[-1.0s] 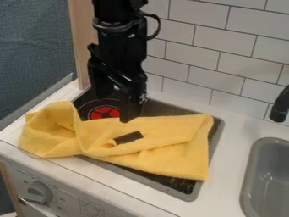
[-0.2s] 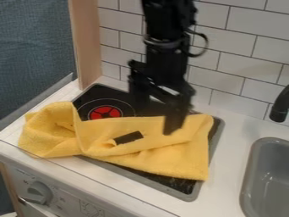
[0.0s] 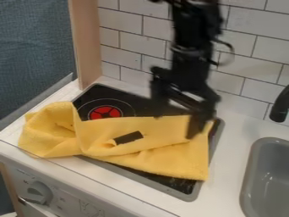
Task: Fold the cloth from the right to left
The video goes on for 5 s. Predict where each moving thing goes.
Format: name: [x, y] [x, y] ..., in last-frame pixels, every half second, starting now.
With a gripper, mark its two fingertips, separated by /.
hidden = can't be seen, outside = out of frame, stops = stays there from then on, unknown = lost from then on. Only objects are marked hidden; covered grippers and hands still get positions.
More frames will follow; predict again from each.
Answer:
yellow cloth: [118, 140] [118, 140] [119, 140] [122, 141] [123, 142] [118, 140] [102, 138] [86, 137] [81, 139] [83, 140] [85, 141]
black robot gripper: [158, 117]/[190, 138] [179, 141]/[212, 165] [188, 155]/[221, 179] [194, 160]/[211, 172] [194, 156]/[203, 162] [186, 136]/[194, 141] [141, 124]/[148, 127] [87, 127]/[94, 130] [75, 141]/[84, 145] [64, 127]/[79, 135] [54, 112]/[73, 125]

